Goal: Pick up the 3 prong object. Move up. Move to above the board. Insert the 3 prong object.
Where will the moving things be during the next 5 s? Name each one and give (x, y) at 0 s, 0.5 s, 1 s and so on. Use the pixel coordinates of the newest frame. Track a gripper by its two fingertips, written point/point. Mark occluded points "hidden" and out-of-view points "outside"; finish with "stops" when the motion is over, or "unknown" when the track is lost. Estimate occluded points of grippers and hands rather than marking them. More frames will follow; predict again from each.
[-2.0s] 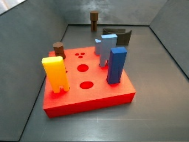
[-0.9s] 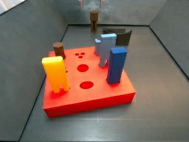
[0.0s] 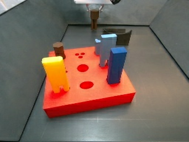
brown three-prong peg: (95, 19) (93, 20) (93, 17) (93, 7) (93, 0) (91, 0) (89, 0) (87, 0) hidden (82, 0) (83, 0)
gripper: (99, 17)/(92, 17) (97, 18)/(91, 18) (98, 15)/(91, 15) (98, 5)/(90, 5) outside outside outside outside outside outside outside

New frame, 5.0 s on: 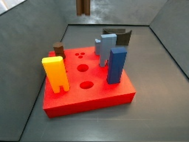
brown three-prong peg: (83, 0) (80, 7) (80, 20) (80, 28) (79, 36) (80, 39) (76, 39) (79, 40) (77, 41) (78, 40) (78, 44)
gripper: outside outside (88, 17)/(75, 17) (87, 24)/(74, 23) (88, 36)/(77, 33) (89, 38)/(79, 35) (84, 39)/(75, 36) (87, 40)/(78, 37) (85, 42)/(77, 38) (85, 40)/(78, 36) (84, 45)/(77, 40)

